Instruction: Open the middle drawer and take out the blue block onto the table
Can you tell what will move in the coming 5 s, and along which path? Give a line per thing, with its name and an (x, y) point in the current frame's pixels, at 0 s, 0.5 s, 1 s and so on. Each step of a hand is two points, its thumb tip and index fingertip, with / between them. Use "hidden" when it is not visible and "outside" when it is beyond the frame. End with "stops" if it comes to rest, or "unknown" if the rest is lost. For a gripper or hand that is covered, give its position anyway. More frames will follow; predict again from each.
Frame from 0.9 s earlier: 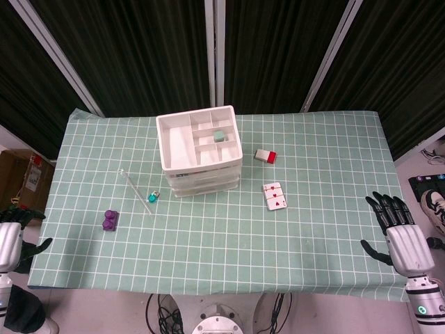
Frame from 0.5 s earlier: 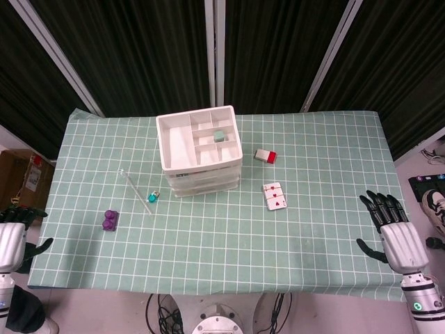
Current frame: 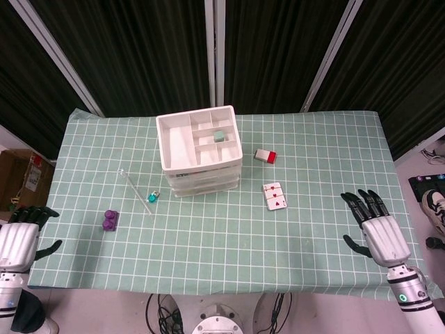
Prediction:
clear plastic drawer: (204, 170) (204, 170) (204, 170) (204, 170) (205, 169) (206, 168) (212, 173) (216, 179) (216, 179) (216, 179) (222, 190)
white die: hidden hidden hidden hidden hidden hidden (217, 182) (219, 186) (219, 186) (219, 186) (226, 196)
left robot hand: (60, 241)/(58, 215) (65, 244)/(63, 219) (57, 249)/(51, 223) (58, 246)/(53, 220) (57, 246)/(51, 220) (56, 246)/(50, 221) (57, 247)/(51, 222) (57, 248)/(51, 223) (60, 246)/(56, 220) stops
right robot hand: (344, 237)/(342, 195) (270, 217)/(248, 202) (222, 209)/(207, 198) (223, 199)/(211, 186) (224, 196)/(215, 182) (224, 193)/(217, 179) (229, 197)/(226, 185) (234, 203)/(232, 191) (249, 201)/(234, 184) (248, 196)/(232, 177) (258, 201)/(248, 190)

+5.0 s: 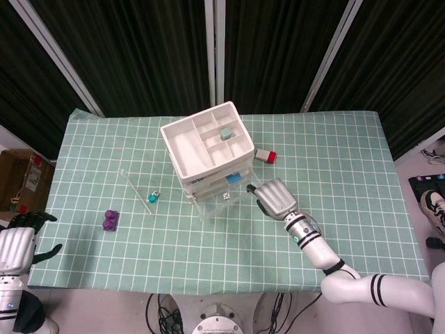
clear plastic drawer: (222, 190) (228, 201) stops
blue block: (233, 177) (242, 189) (242, 189) hidden hidden hidden hidden (245, 190) (242, 226) (232, 249) (236, 242)
green and white tube: hidden (229, 189) (230, 189) (231, 189) hidden (233, 190) (226, 189) (222, 188) (235, 194) (252, 204) (252, 206)
white die: (226, 196) (235, 209) stops
right robot hand: (258, 201)/(248, 190) (269, 212)/(259, 202) (253, 198)/(237, 186) (234, 198)/(225, 195) (235, 196)/(225, 193) (237, 193)/(226, 189) (235, 192)/(225, 187) (245, 192)/(237, 183) (244, 228)/(236, 220) (236, 250)/(222, 244) (243, 244)/(216, 232)

